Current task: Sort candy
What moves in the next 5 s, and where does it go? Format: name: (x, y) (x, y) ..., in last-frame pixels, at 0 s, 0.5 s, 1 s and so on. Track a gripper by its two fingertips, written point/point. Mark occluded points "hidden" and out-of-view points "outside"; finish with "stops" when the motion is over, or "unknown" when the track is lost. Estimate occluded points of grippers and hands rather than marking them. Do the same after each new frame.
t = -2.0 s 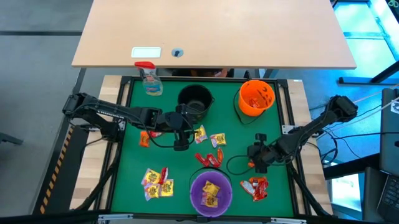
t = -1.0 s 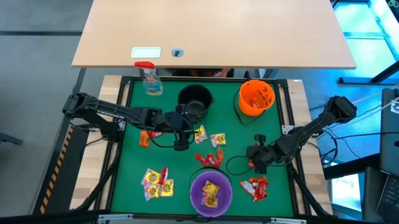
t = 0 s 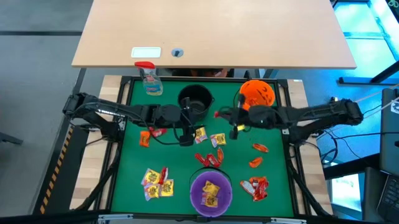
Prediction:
red candy bar: (219, 114) (208, 111) (197, 108) stops
robot's left gripper: (205, 117)/(206, 124) (198, 100)/(201, 109) (192, 101)/(195, 109) (187, 102)/(190, 110) (191, 105)/(194, 114) (193, 115)/(195, 124) (195, 121)/(197, 130) (189, 125)/(190, 134) (162, 121)/(165, 129) (158, 123)/(161, 130) (161, 126)/(164, 132)
robot's right gripper: (217, 113)/(217, 113) (204, 96)/(204, 95) (196, 96)/(197, 92) (210, 102)/(212, 94) (223, 122)/(224, 115) (224, 138)/(224, 132) (231, 144)/(231, 138) (234, 151)/(235, 145) (236, 148)/(237, 143) stops

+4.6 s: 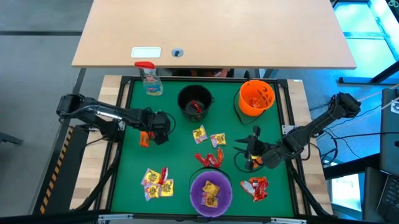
red candy bar: (159, 132) (159, 132) (158, 132) (163, 129) (185, 108) (195, 93) (199, 103) stops
robot's left gripper: (158, 123)/(162, 129) (161, 127)/(164, 133) (160, 128)/(163, 134) (168, 129)/(168, 129) (185, 109)/(185, 109) (197, 91)/(198, 92) (193, 88)/(196, 95) (163, 101)/(166, 108) (152, 118)/(156, 123) (154, 122)/(158, 127) (158, 125)/(160, 128)

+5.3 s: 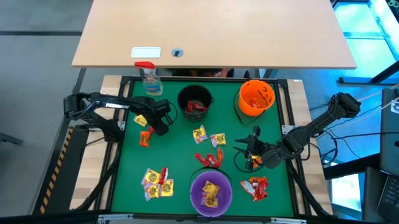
red candy bar: (154, 126) (172, 111) (189, 98) (197, 95) (198, 104) stops
robot's left gripper: (159, 127)/(159, 128) (166, 115)/(167, 115) (191, 99)/(191, 99) (196, 94)/(198, 98) (195, 95)/(197, 101) (188, 111)/(189, 118) (185, 129)/(186, 136) (180, 129)/(182, 137) (181, 133)/(183, 141) (175, 129)/(177, 135) (172, 129)/(174, 135)
robot's right gripper: (233, 147)/(235, 141) (232, 143)/(233, 137) (232, 142)/(233, 137) (232, 143)/(233, 138) (231, 144)/(233, 138) (231, 145)/(233, 140) (231, 146)/(233, 141) (230, 147)/(232, 141) (228, 147)/(229, 141) (225, 148)/(226, 142) (230, 153)/(231, 146)

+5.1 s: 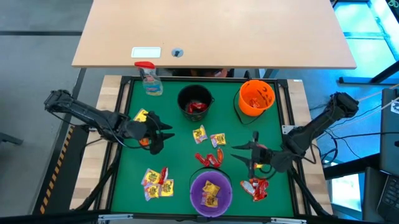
orange wrapped candy: (261, 147) (261, 147) (261, 147) (261, 147) (261, 147) hidden hidden hidden (248, 138) (256, 104) (255, 104)
robot's right gripper: (231, 155)/(232, 148) (241, 148)/(242, 142) (253, 149)/(253, 143) (259, 148)/(261, 143) (259, 150)/(263, 141) (256, 147)/(261, 138) (255, 146)/(257, 141) (254, 145)/(254, 144) (245, 138)/(246, 137) (253, 103)/(254, 102) (260, 88)/(263, 86)

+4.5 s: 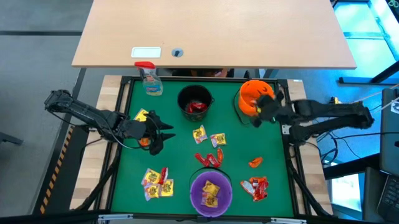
robot's right gripper: (253, 103)/(254, 102) (260, 88)/(263, 86) (256, 97)/(260, 92) (267, 127)/(268, 122) (252, 147)/(252, 141) (253, 171)/(252, 163) (260, 186)/(258, 179) (266, 194)/(265, 187) (265, 186)/(264, 179) (263, 187)/(262, 179) (261, 185)/(260, 178)

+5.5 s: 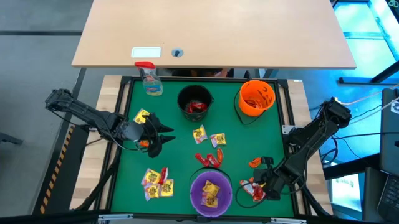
red candy bar: (261, 188) (261, 186) (250, 168) (242, 165) hidden hidden hidden hidden hidden (236, 167) (236, 167)
robot's right gripper: (261, 182)/(261, 181) (264, 179)/(264, 179) (258, 168)/(258, 168) (251, 157)/(251, 157) (241, 164)/(244, 157) (238, 164)/(241, 157) (239, 165)/(242, 158) (240, 162)/(244, 155) (239, 165)/(243, 159) stops

